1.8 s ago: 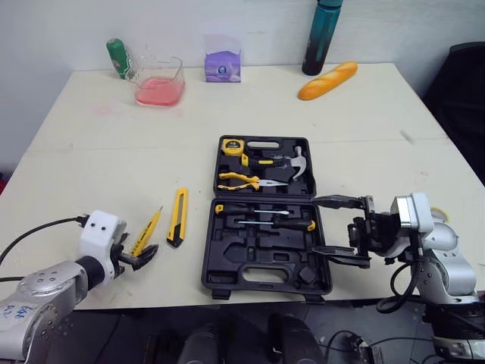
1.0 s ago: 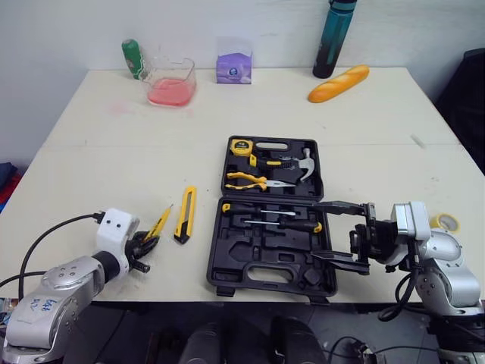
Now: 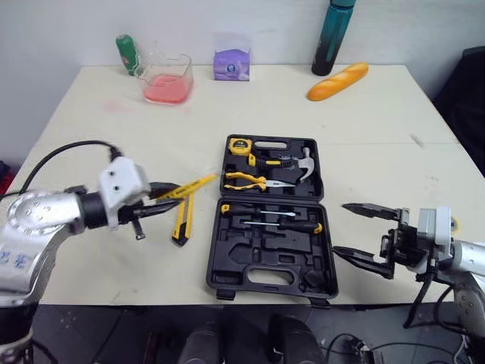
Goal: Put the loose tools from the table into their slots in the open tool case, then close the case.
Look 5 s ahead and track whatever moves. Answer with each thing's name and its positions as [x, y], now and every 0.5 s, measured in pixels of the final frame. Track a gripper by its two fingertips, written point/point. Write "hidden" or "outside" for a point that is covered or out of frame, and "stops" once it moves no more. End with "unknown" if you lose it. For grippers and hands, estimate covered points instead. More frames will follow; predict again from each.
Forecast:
yellow voltage tester pen: [186, 189] [233, 225] [249, 227] [255, 229] [253, 230] [251, 232] [251, 232] [252, 232] [252, 232] [252, 232] [247, 232]
left gripper: [180, 186]/[183, 200] [218, 219]/[222, 231] [237, 221]/[237, 233] [242, 223]/[242, 235] [244, 216]/[242, 238] [255, 194]/[249, 229] [260, 211]/[257, 226] [257, 225]/[255, 230] [255, 226]/[252, 231] [256, 225]/[253, 231] [153, 198]/[168, 229]
right gripper: [341, 206]/[331, 249] [350, 218]/[340, 262] [351, 221]/[340, 266] [350, 221]/[339, 266] [348, 222]/[337, 266] [346, 217]/[335, 261] [345, 212]/[334, 256] [345, 217]/[335, 259] [348, 222]/[337, 262] [352, 224]/[340, 264] [426, 227]/[403, 260]

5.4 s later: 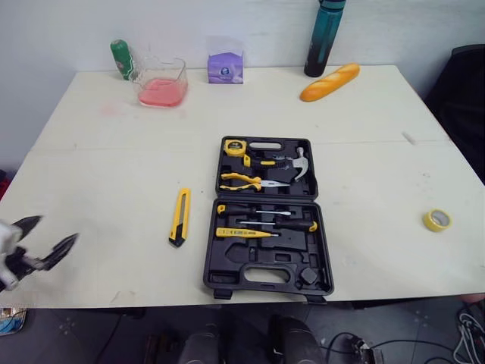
yellow utility knife: [180, 218] [180, 218] [181, 217] [182, 215] [184, 215] [186, 214] [186, 213] [174, 195] [209, 196] [251, 237] [260, 249]
left gripper: [42, 216]/[78, 234] [3, 237]/[44, 247] [74, 221]/[110, 231] [144, 205]/[177, 215] [168, 220]/[198, 226] [171, 218]/[201, 224] [180, 217]/[192, 220] [167, 200]/[180, 207] [201, 192]/[206, 212] [240, 226]/[241, 249] [249, 238]/[250, 260]
right gripper: outside outside outside [386, 203]/[371, 237] [345, 197]/[339, 237] [333, 191]/[327, 232] [327, 191]/[322, 234] [342, 197]/[334, 239] [358, 211]/[349, 253] [362, 219]/[353, 264] [360, 219]/[350, 265]

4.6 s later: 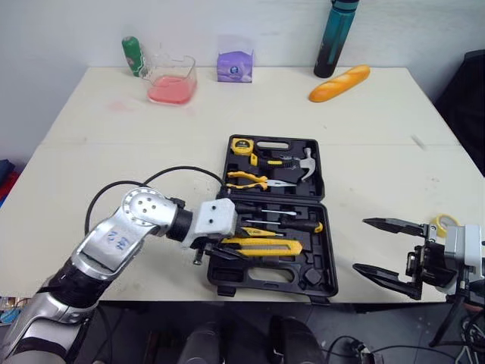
yellow utility knife: [259, 247] [261, 250] [263, 251] [267, 256] [272, 258] stops
left gripper: [247, 235]/[248, 258] [249, 238]/[251, 260] [254, 236]/[253, 261] [263, 219]/[255, 267] [268, 212]/[259, 251] [280, 246]/[277, 252] [285, 251]/[282, 257] [270, 240]/[269, 254] [239, 210]/[244, 241] [167, 196]/[181, 229] [30, 223]/[68, 234]
right gripper: [362, 220]/[353, 265] [359, 219]/[349, 264] [357, 218]/[346, 263] [359, 223]/[349, 267] [365, 229]/[355, 273] [371, 233]/[358, 275] [379, 243]/[366, 284] [394, 248]/[378, 287] [419, 235]/[396, 269] [479, 224]/[446, 248] outside

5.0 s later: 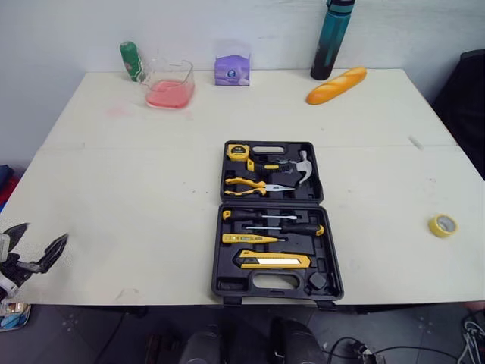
yellow tape roll: [443, 225] [440, 224] [445, 226] [445, 225] [442, 222] [438, 219] [427, 214] [402, 218] [346, 264] [318, 274] [317, 272]
left gripper: [30, 223]/[68, 234] [89, 193]/[122, 211] [183, 188]/[200, 224] [226, 190]/[235, 233] [235, 195]/[242, 240] [245, 200]/[250, 247] [250, 202]/[252, 251] [250, 205]/[251, 255] [245, 218]/[243, 268] [239, 227]/[237, 277] [237, 228]/[236, 278]
right gripper: outside outside [474, 212]/[452, 240] [466, 213]/[445, 239] [452, 213]/[434, 238] [438, 214]/[423, 237] [425, 212]/[415, 229] [404, 217]/[400, 229] [350, 261]/[350, 276] [321, 271]/[323, 289] [318, 270]/[322, 288]

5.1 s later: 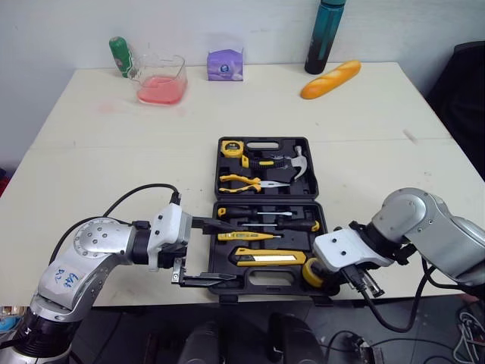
yellow tape roll: [317, 272] [318, 274] [315, 275] [314, 276] [314, 276] [313, 277] [313, 278] [314, 278] [312, 278] [310, 277] [313, 284]
left gripper: [236, 227]/[236, 278] [236, 227]/[236, 277] [232, 227]/[233, 276] [226, 224]/[228, 271] [226, 221]/[227, 268] [225, 221]/[227, 267] [205, 216]/[210, 252] [174, 207]/[183, 225] [185, 206]/[189, 211] [206, 204]/[208, 210] [211, 209]/[212, 215]
right gripper: [318, 270]/[322, 288] [318, 271]/[323, 290] [321, 278]/[334, 301] [322, 278]/[331, 292] [309, 276]/[312, 283] [300, 280]/[303, 286] [313, 260]/[315, 265] [337, 223]/[337, 228] [330, 210]/[331, 215] [313, 202]/[315, 208] [312, 207]/[314, 213]

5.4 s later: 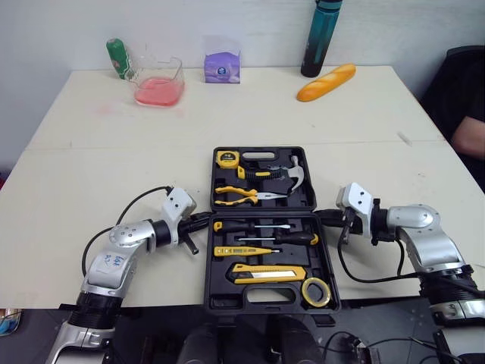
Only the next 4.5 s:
yellow voltage tester pen: [246, 251] [246, 251] [245, 251] [245, 251] [244, 250] [243, 241] [242, 229] [240, 217] [235, 202] [235, 206]
yellow utility knife: [267, 274] [267, 274] [266, 274] [266, 273] [265, 273] [263, 263] [260, 250] [258, 237] [251, 221] [252, 224]
yellow tape roll: [316, 292] [317, 293] [316, 293] [316, 292] [315, 292] [312, 281] [308, 268] [304, 254] [293, 238] [295, 240]
black plastic tool case: [269, 232] [270, 232] [269, 232] [268, 231] [268, 231] [266, 219] [264, 204] [262, 189] [260, 173] [259, 210]
left gripper: [213, 215]/[213, 221] [181, 198]/[197, 216] [187, 193]/[200, 209] [201, 190]/[208, 203] [215, 188]/[216, 196] [218, 179]/[217, 186] [218, 168]/[217, 175] [218, 157]/[216, 164] [206, 148]/[211, 154] [186, 165]/[197, 190]
right gripper: [314, 212]/[317, 219] [333, 200]/[324, 217] [329, 195]/[321, 211] [319, 192]/[316, 204] [309, 189]/[310, 196] [307, 180]/[309, 186] [308, 169]/[309, 176] [308, 158]/[309, 165] [313, 153]/[308, 158] [321, 180]/[315, 193]

